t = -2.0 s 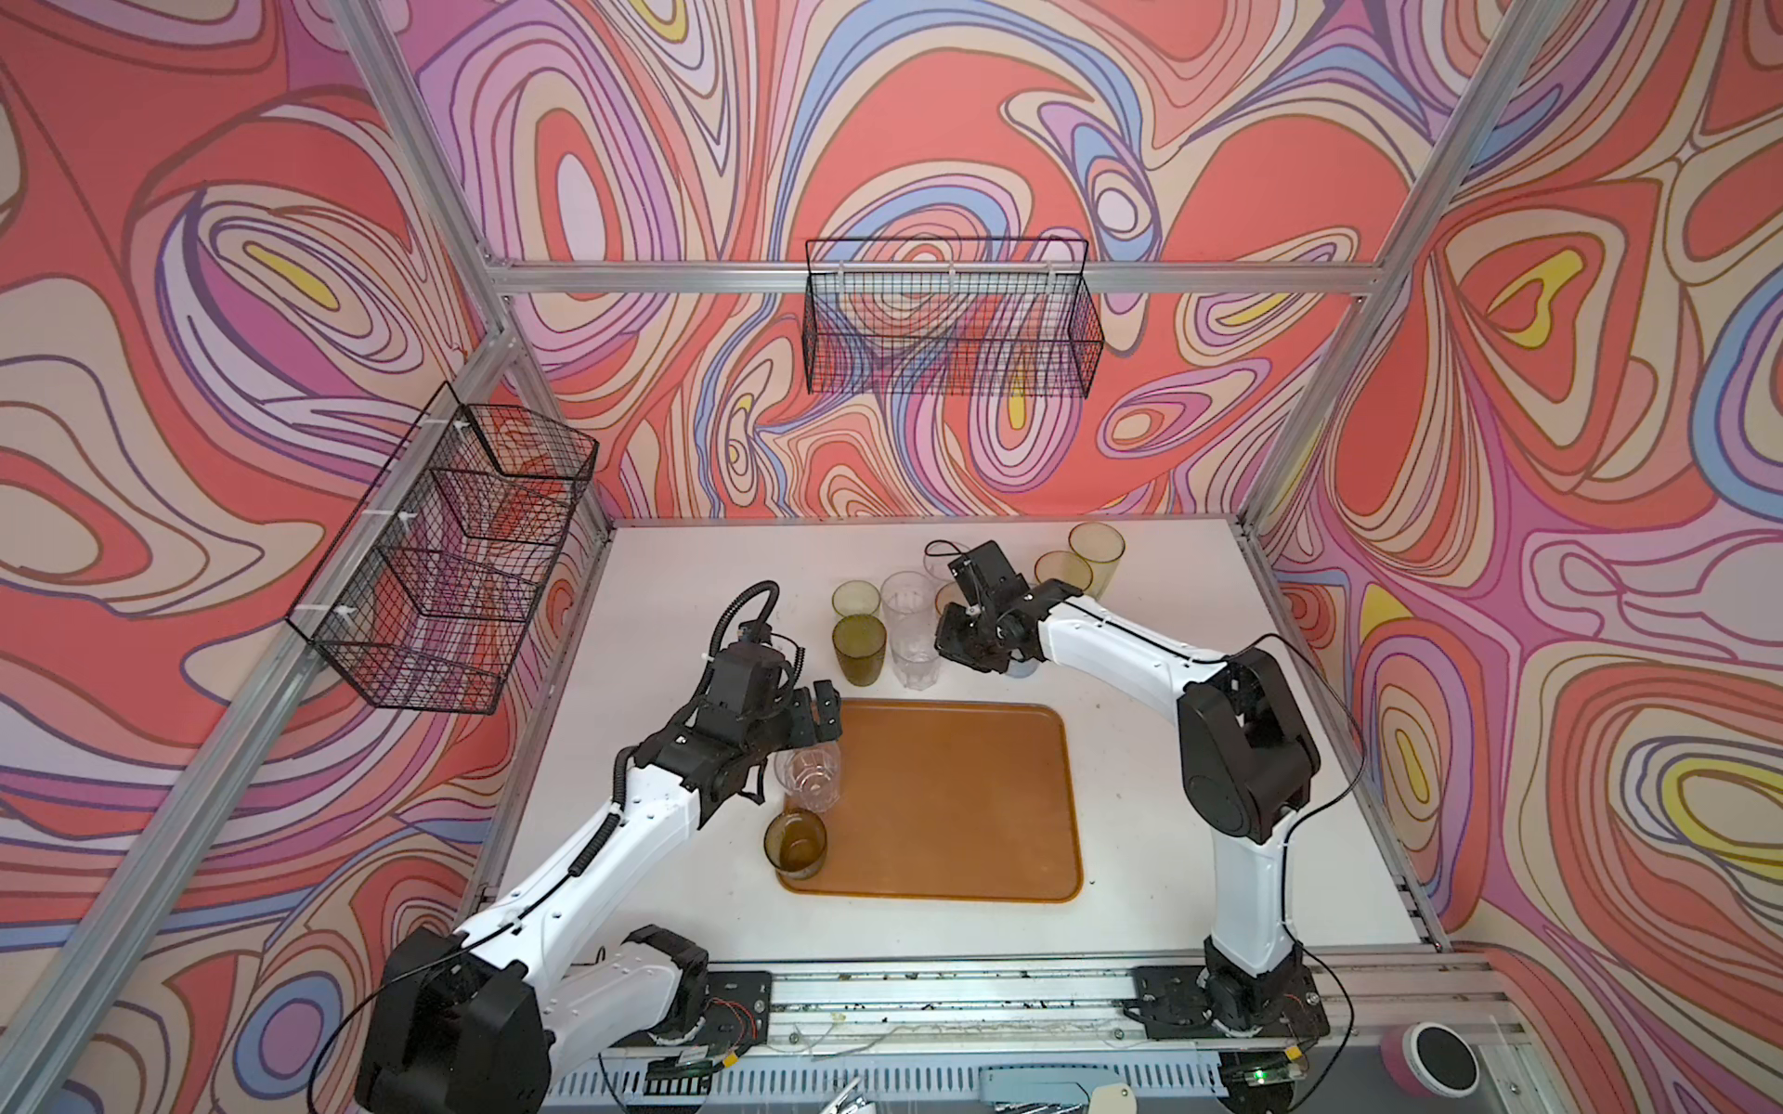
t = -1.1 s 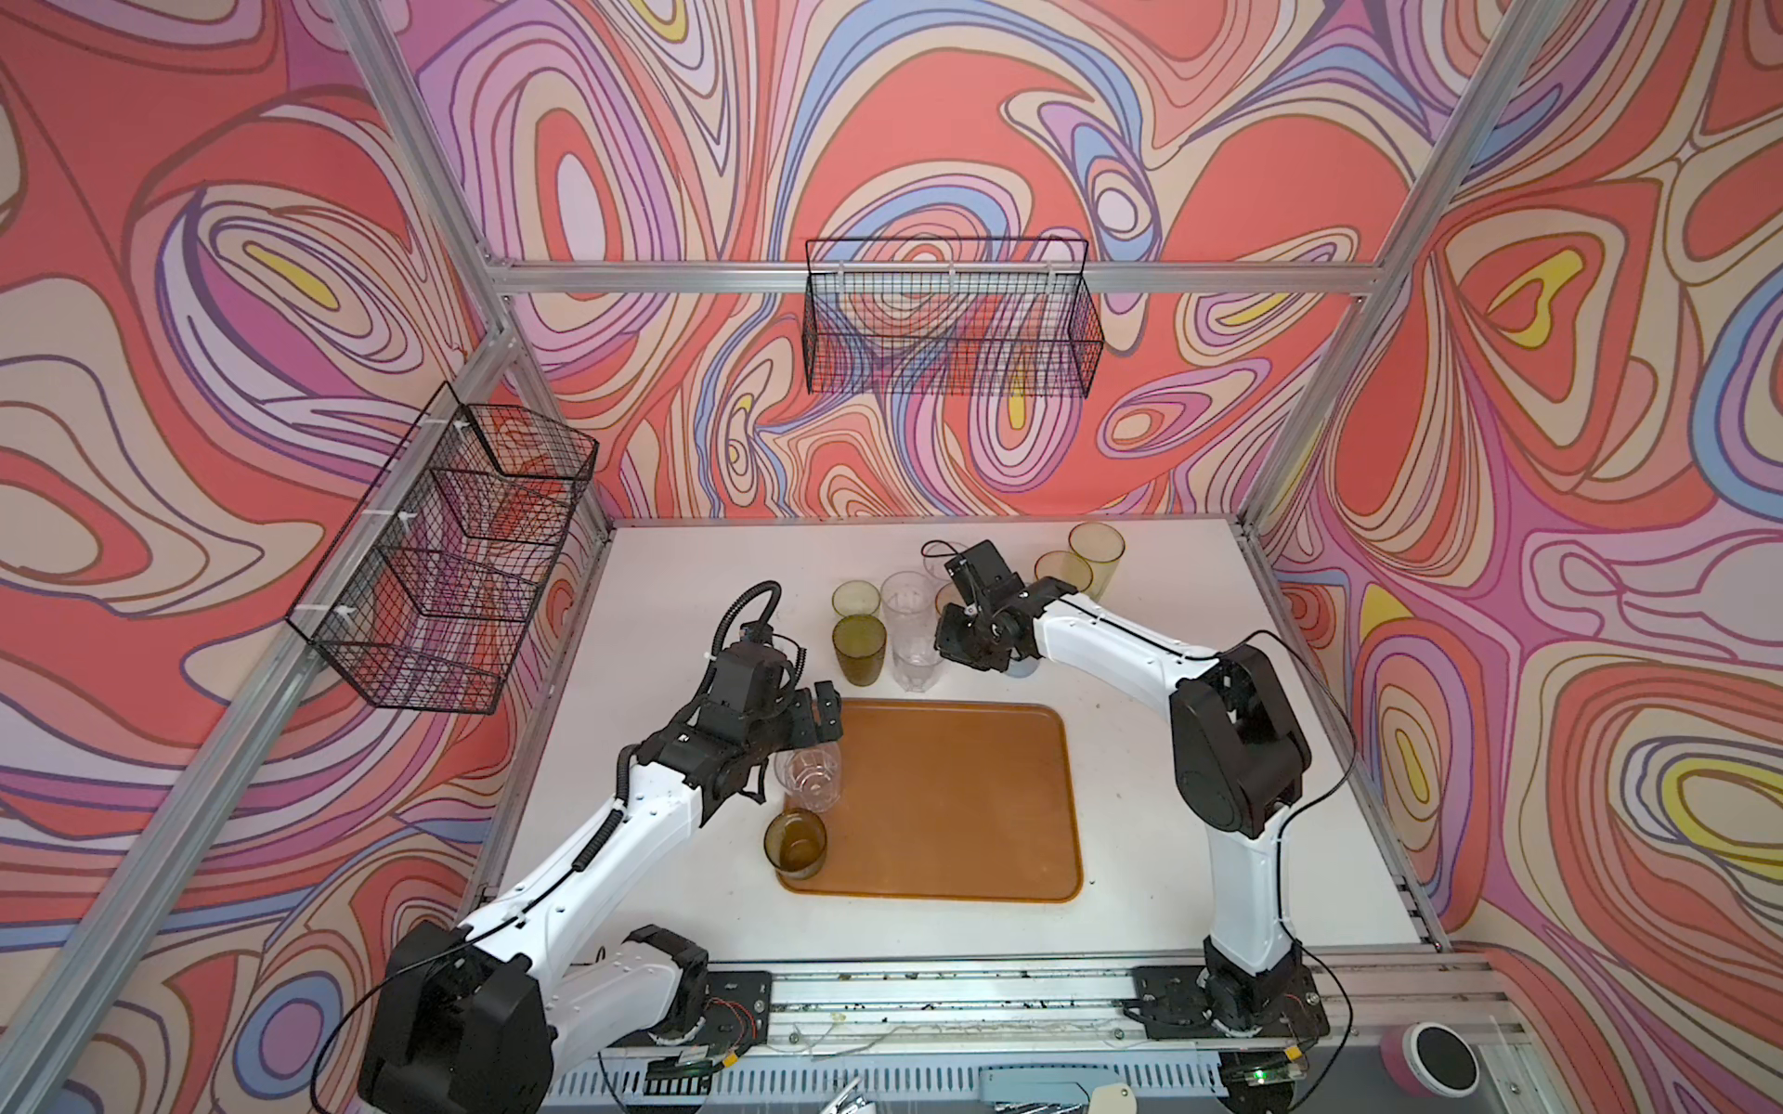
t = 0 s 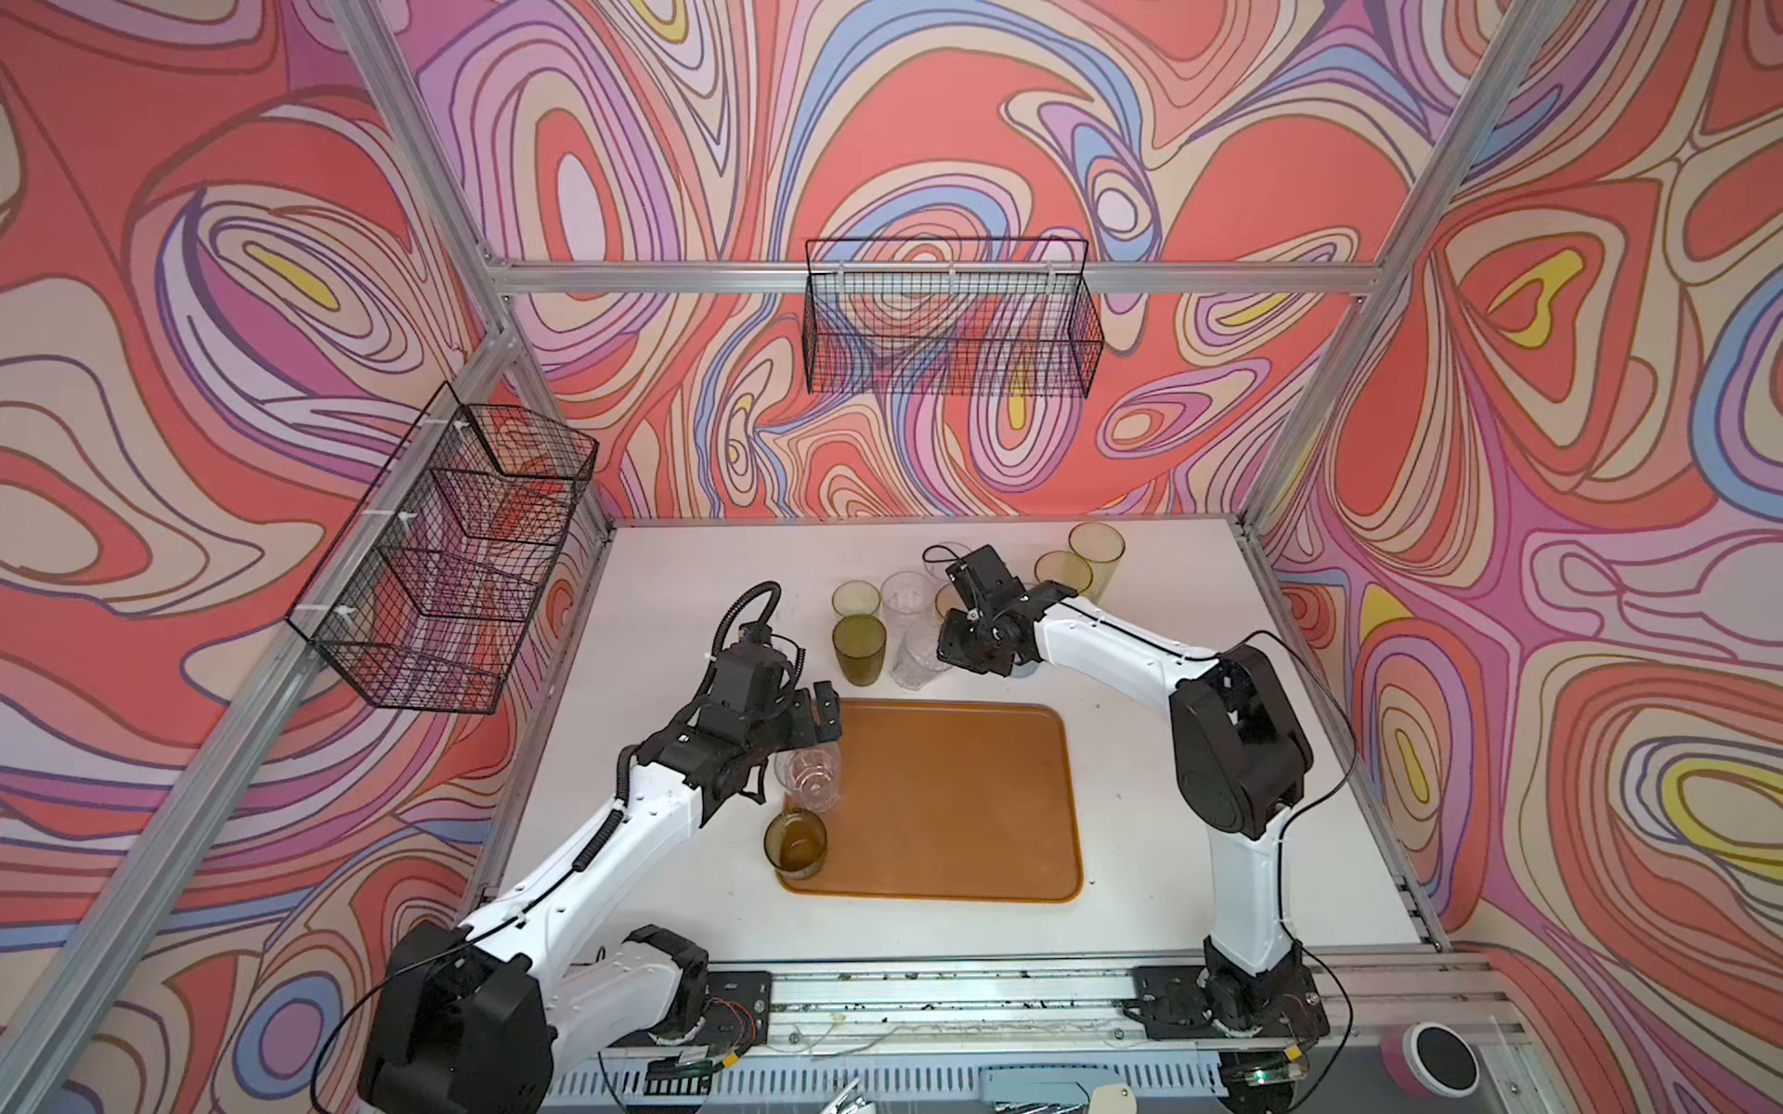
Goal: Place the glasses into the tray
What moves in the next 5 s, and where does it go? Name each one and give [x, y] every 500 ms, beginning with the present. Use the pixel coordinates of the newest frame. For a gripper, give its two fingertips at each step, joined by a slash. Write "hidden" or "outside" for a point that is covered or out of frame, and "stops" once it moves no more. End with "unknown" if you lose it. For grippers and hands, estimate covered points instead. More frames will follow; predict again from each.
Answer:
clear glass: [919, 660] [922, 659] [924, 658] [908, 684] [897, 747] [887, 797] [875, 824] [868, 836] stops
robot's left gripper: [770, 711]/[838, 700] [764, 714]/[832, 700] [762, 714]/[830, 700] [764, 713]/[831, 697] [745, 735]/[812, 715] [734, 758]/[803, 738] stops
robot's right gripper: [953, 654]/[953, 654] [957, 658]/[957, 658] [966, 647]/[966, 647] [947, 673]/[947, 673] [936, 742]/[936, 742] [922, 791]/[922, 791] [908, 809]/[908, 809] [904, 823]/[904, 823] [896, 822]/[896, 822] stops

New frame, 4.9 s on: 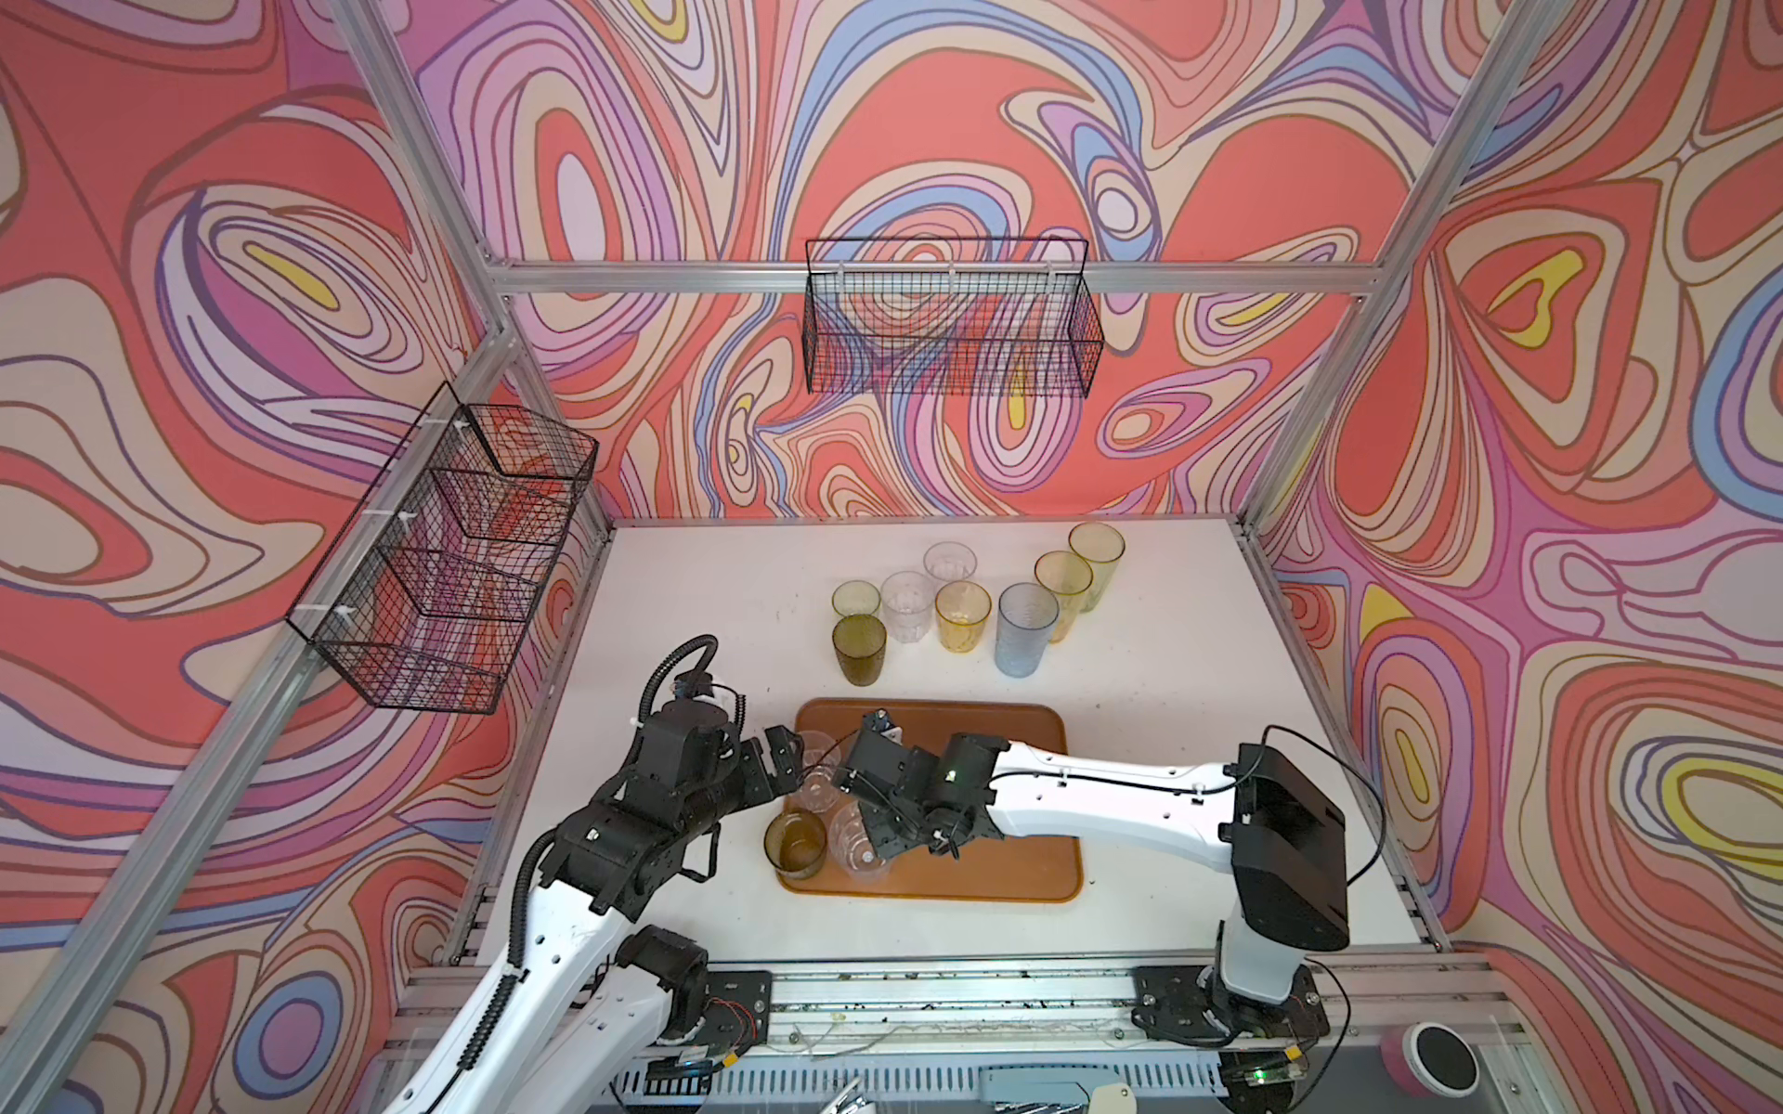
robot's left gripper: [731, 764]/[800, 742] [731, 764]/[800, 742] [732, 764]/[801, 742] [738, 754]/[807, 733] [753, 709]/[823, 688] [763, 686]/[833, 665] [769, 667]/[839, 646] [767, 663]/[834, 639] [774, 657]/[838, 631] [804, 639]/[844, 622] [818, 647]/[844, 637]
robot's right gripper: [888, 821]/[891, 820] [883, 819]/[887, 818] [875, 817]/[904, 807] [883, 787]/[932, 778] [940, 727]/[987, 730] [982, 706]/[1026, 716] [986, 716]/[1028, 726] stops

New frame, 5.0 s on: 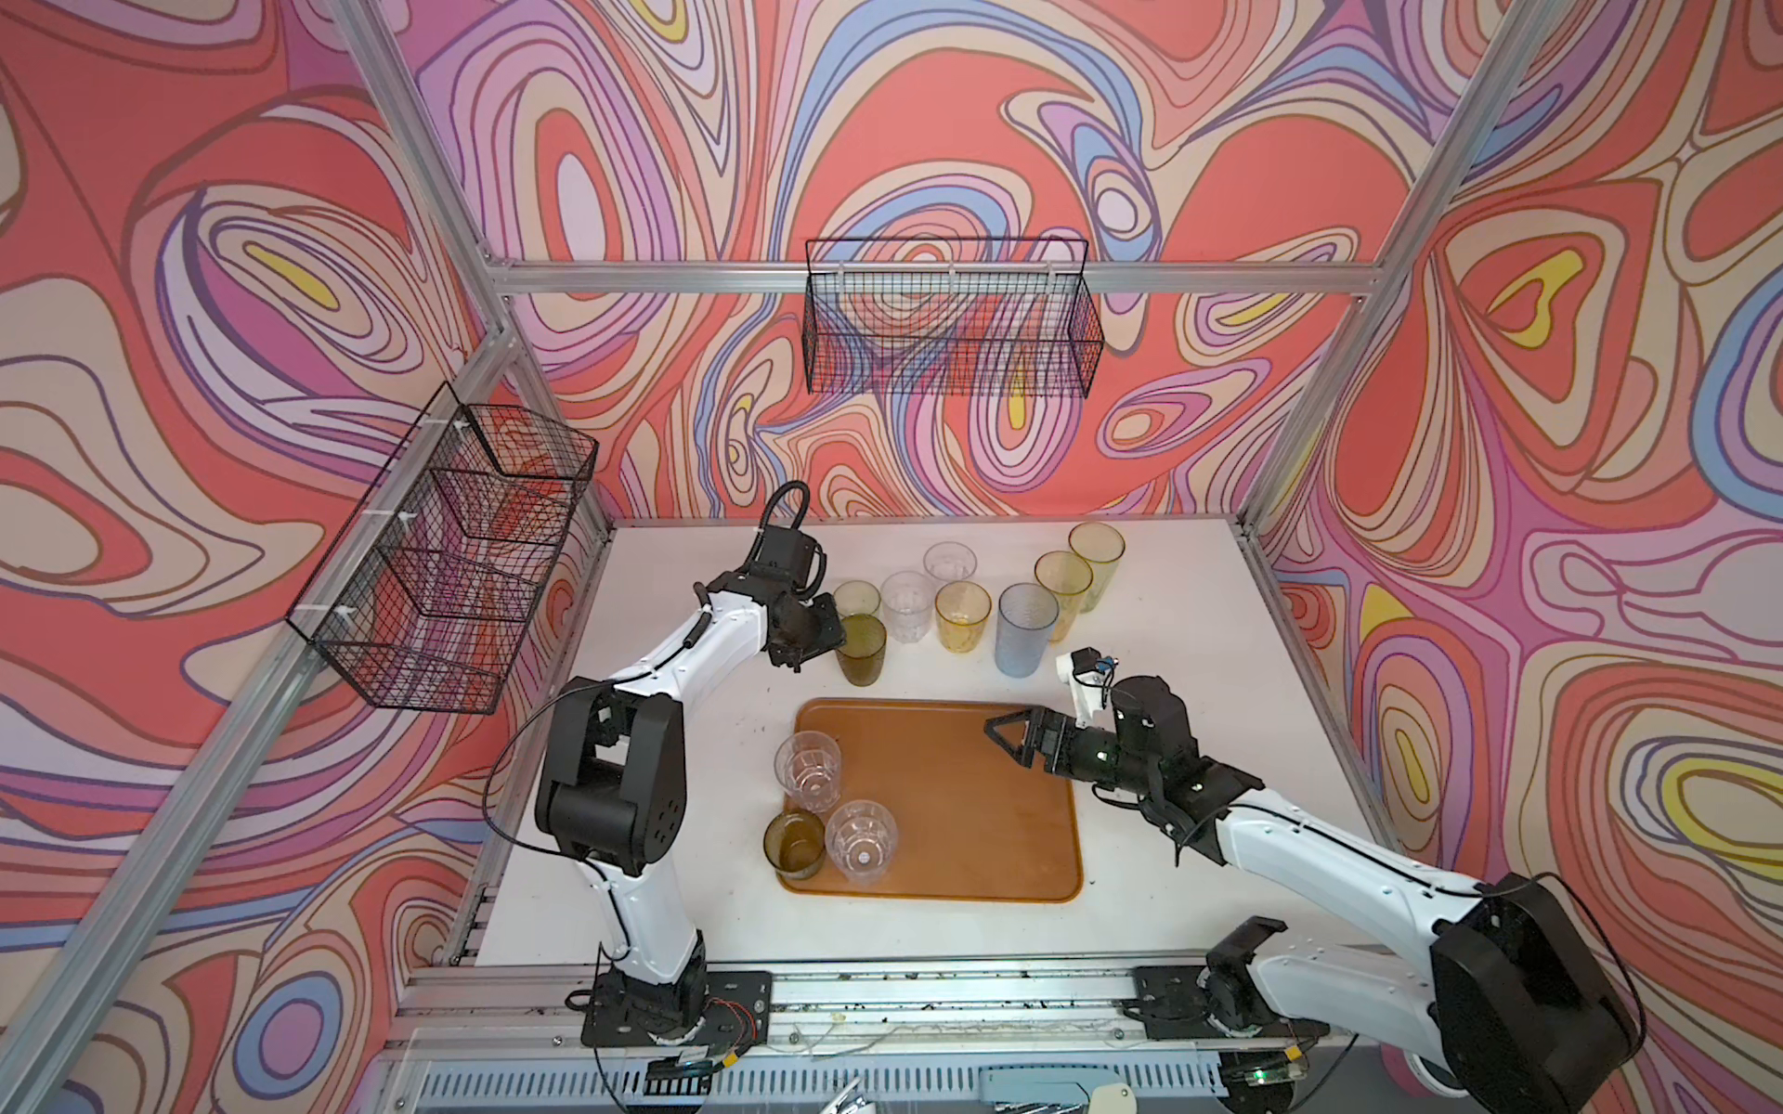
dark olive glass: [858, 649] [858, 649] [855, 649] [855, 651] [851, 654] [843, 657] [843, 664] [845, 673] [848, 684] [855, 703] [868, 717]
robot's left gripper: [818, 647]/[844, 637] [824, 645]/[840, 639] [828, 642]/[837, 639] [829, 649]/[832, 648] [823, 648]/[826, 647] [813, 658]/[816, 657] [805, 664]/[809, 663] [806, 670]/[809, 670] [814, 683]/[818, 683] [822, 699]/[826, 699] [834, 712]/[838, 712]

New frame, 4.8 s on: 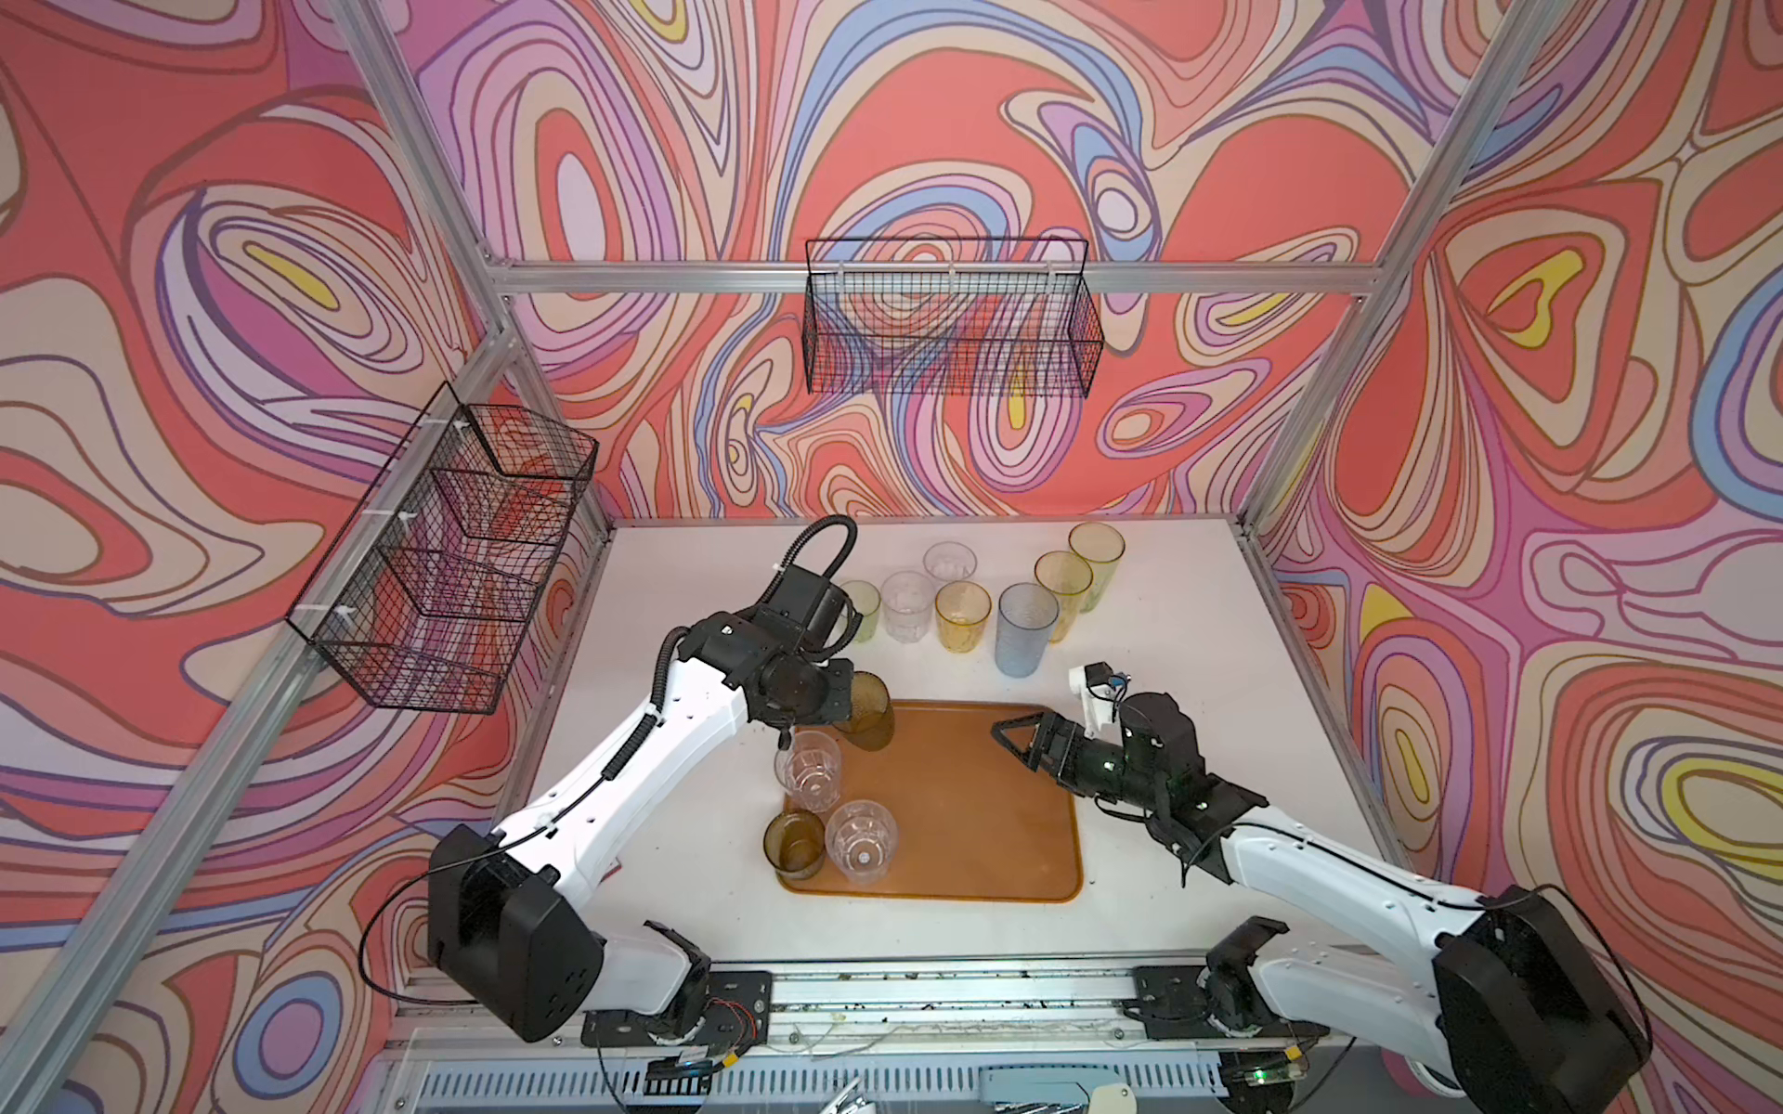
dark olive glass: [864, 710] [875, 727] [877, 746] [878, 761] stops
robot's left gripper: [830, 705]/[834, 705] [841, 720]/[844, 720] [846, 739]/[849, 739] [846, 751]/[849, 751] stops

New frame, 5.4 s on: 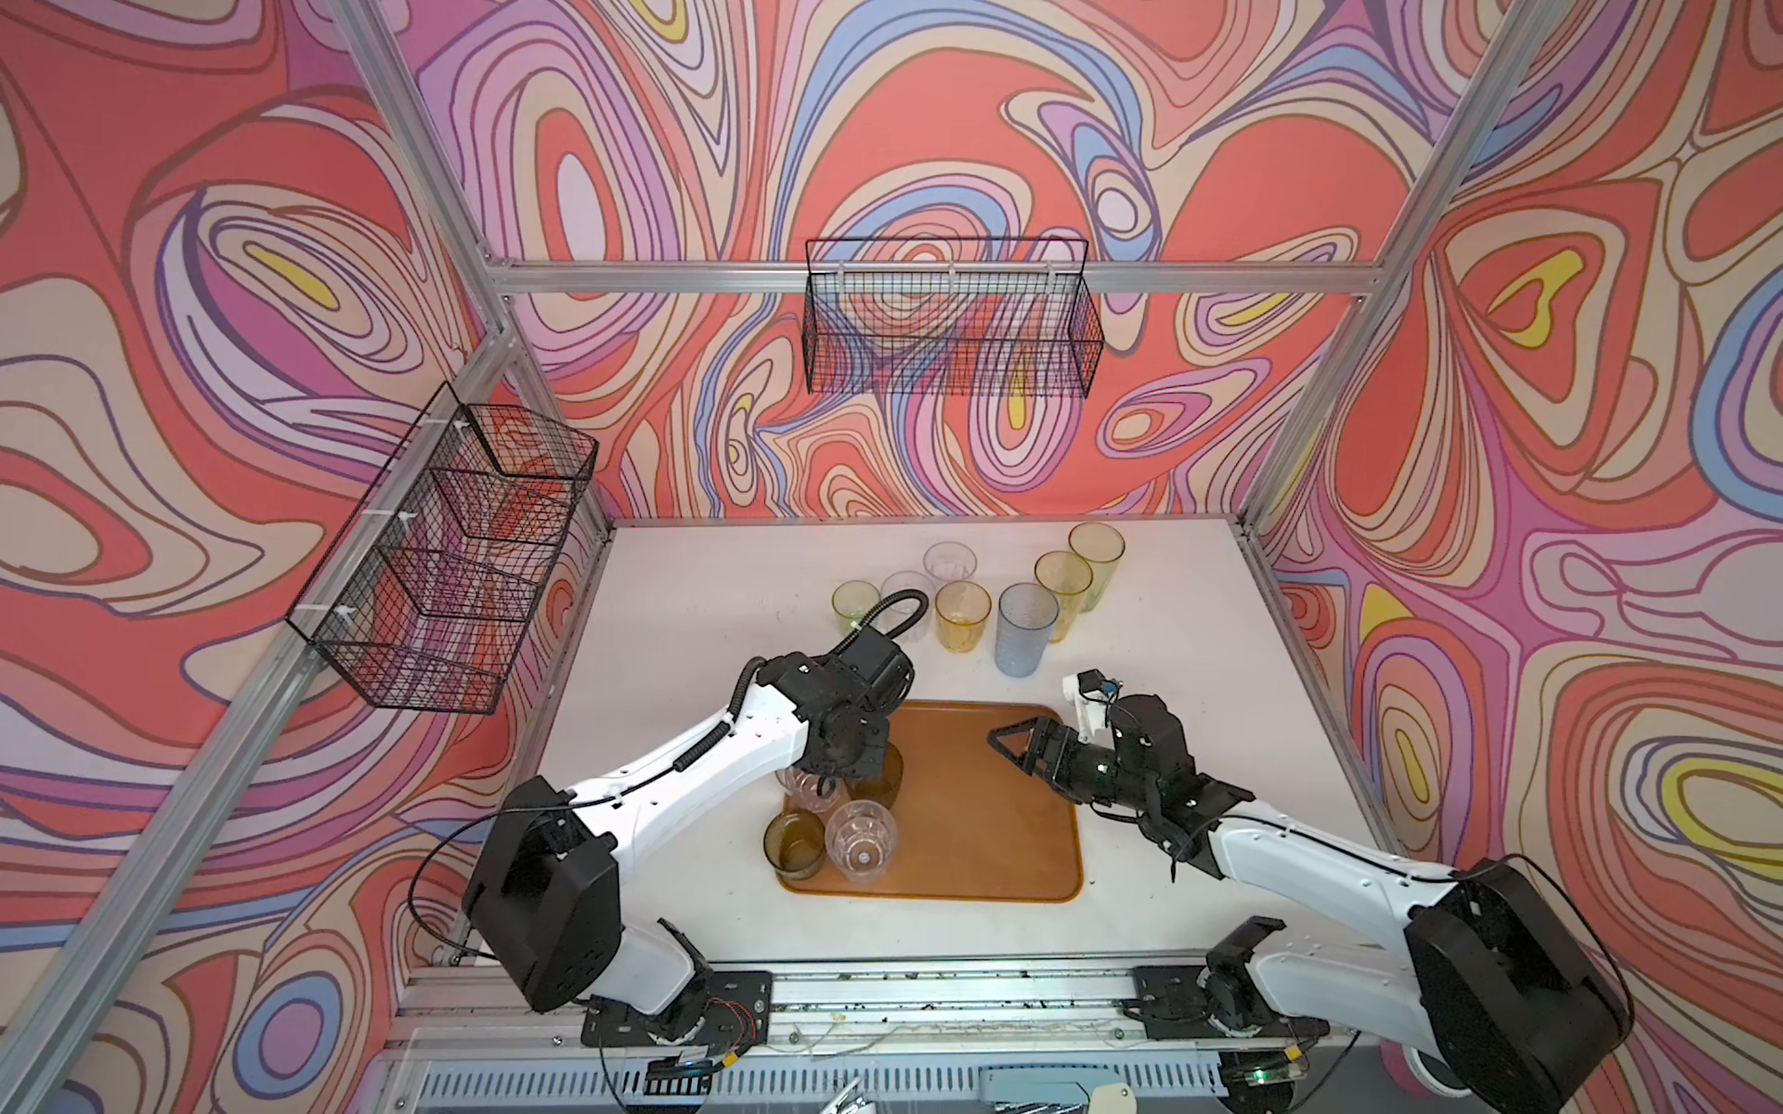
robot's left gripper: [847, 760]/[859, 761] [830, 737]/[870, 742] [796, 704]/[870, 704] [768, 714]/[838, 702] stops
robot's right gripper: [990, 736]/[1022, 758] [990, 733]/[1026, 756] [1003, 718]/[1042, 741] [999, 684]/[1042, 707] [937, 637]/[980, 653] [891, 626]/[926, 636] [872, 616]/[905, 628] [862, 615]/[892, 627] stops

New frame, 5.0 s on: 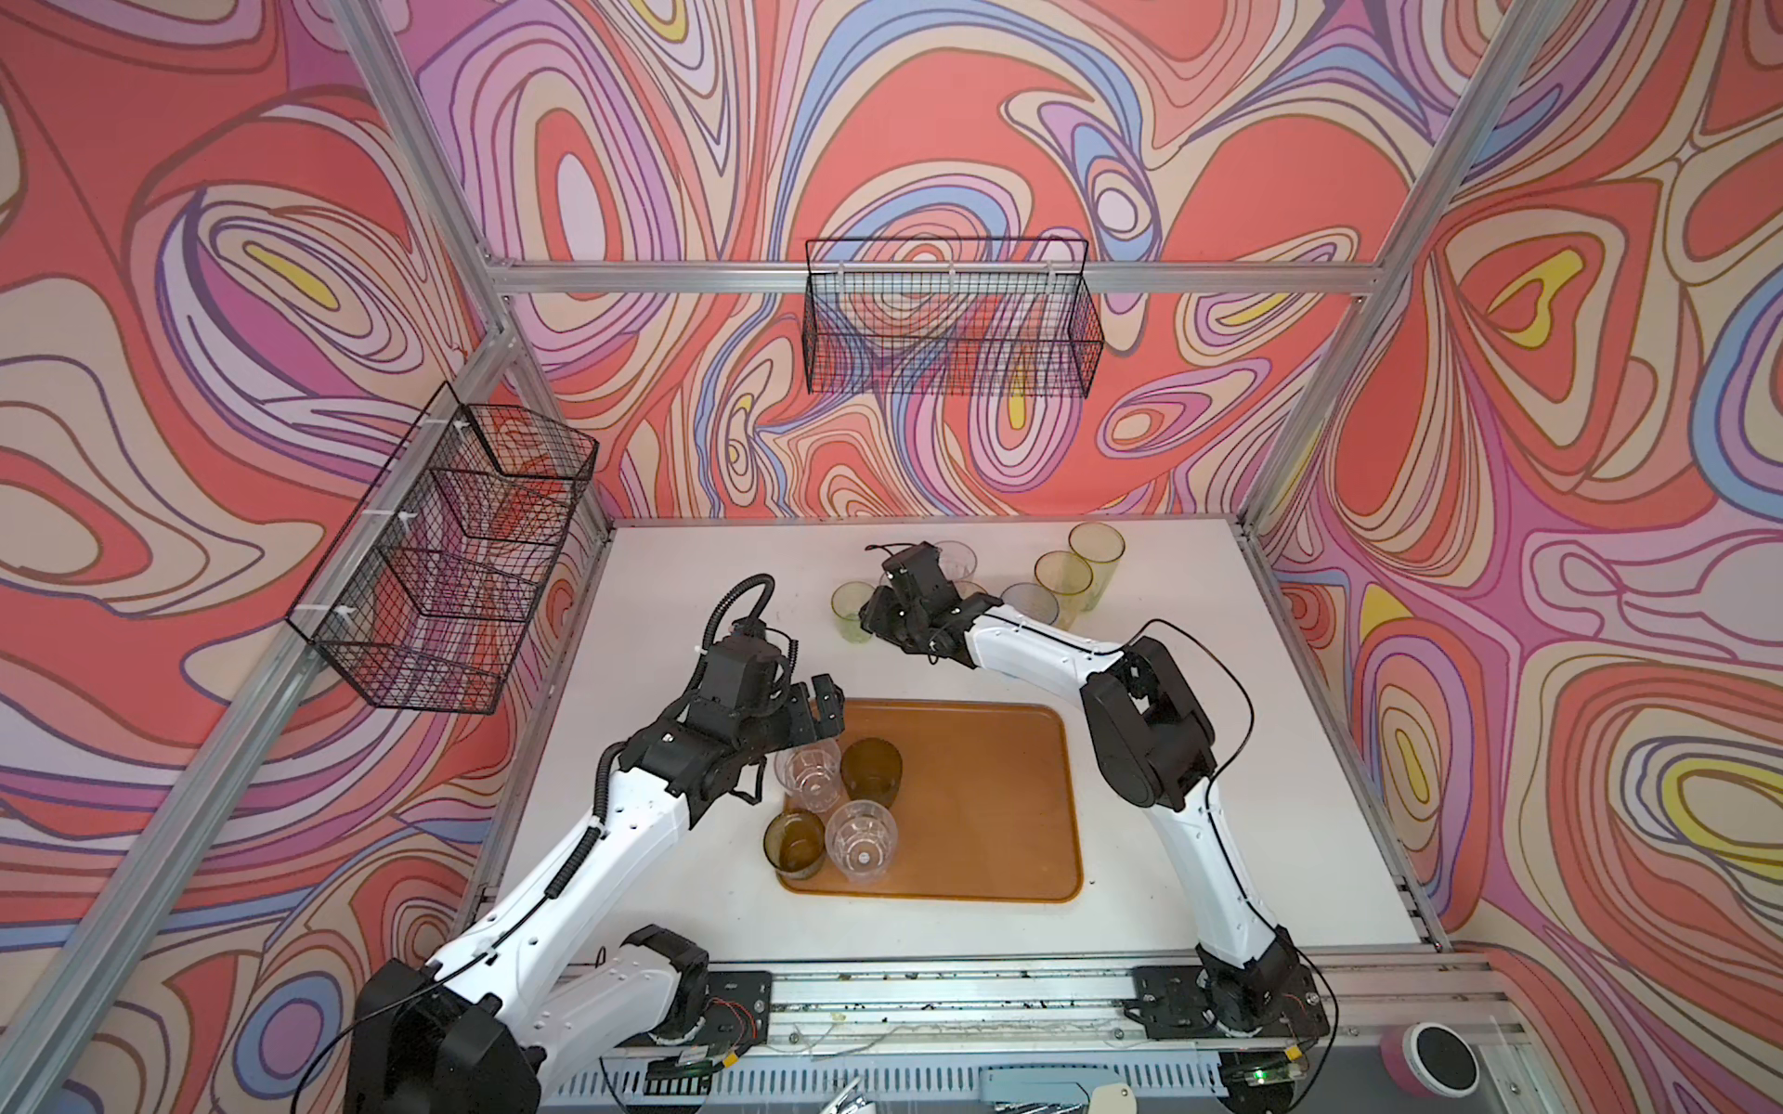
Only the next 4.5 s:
light green glass: [855, 610] [858, 612] [862, 621] [864, 627] [866, 625] [874, 617] [906, 620] [949, 638] [986, 690] [995, 758]
robot's left gripper: [774, 713]/[841, 696] [774, 713]/[841, 695] [774, 712]/[841, 695] [775, 714]/[842, 696] [775, 714]/[842, 696] [771, 705]/[838, 687] [736, 701]/[811, 687] [736, 713]/[813, 703] [751, 703]/[826, 700] [751, 724]/[825, 729]
robot's right gripper: [861, 612]/[884, 623] [859, 619]/[879, 628] [866, 629]/[884, 636] [875, 636]/[878, 637] [879, 641]/[879, 641] [887, 622]/[887, 622] [920, 609]/[920, 609] [973, 642]/[973, 642] [1017, 689]/[1017, 689] [1020, 760]/[1020, 760]

